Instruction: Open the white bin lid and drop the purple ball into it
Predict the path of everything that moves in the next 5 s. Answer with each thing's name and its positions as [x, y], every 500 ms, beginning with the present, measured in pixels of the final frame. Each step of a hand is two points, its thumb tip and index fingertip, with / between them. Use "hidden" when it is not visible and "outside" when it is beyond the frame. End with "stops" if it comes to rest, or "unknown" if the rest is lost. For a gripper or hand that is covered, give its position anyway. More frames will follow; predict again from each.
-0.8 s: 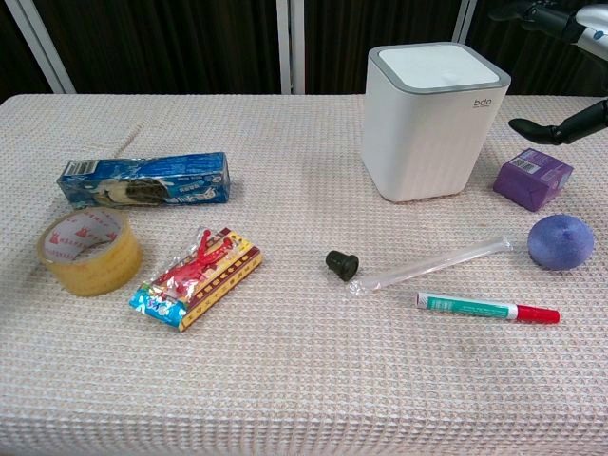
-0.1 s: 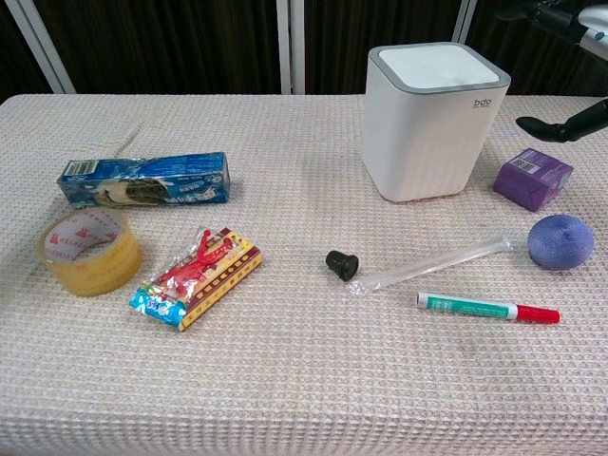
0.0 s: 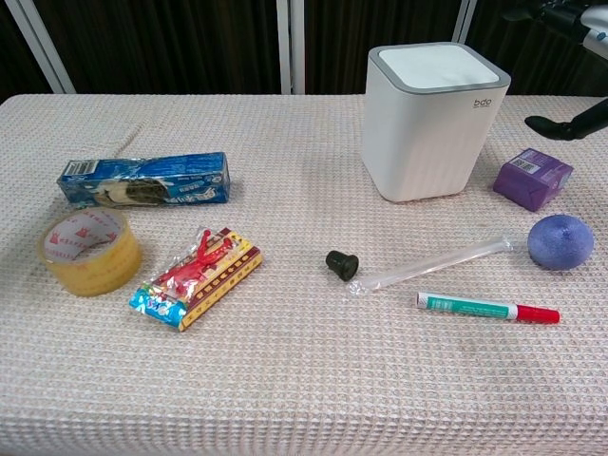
white bin lid: [438, 66] [438, 66] [441, 68] [442, 44] [427, 32] [423, 31] stops
purple ball: [561, 242] [561, 242] [561, 242] [561, 242] [561, 242] [561, 242] [561, 242] [564, 240] [573, 103] [501, 35] hidden
right robot hand: [526, 121]/[503, 15] [488, 130]/[465, 41] [485, 140]/[463, 67] [496, 108]/[493, 19] [575, 151]/[553, 43] [605, 257]/[549, 168] [596, 289]/[536, 208] [582, 272]/[536, 215] [583, 138]/[556, 70] [507, 68]/[492, 7] [490, 79]/[484, 0]

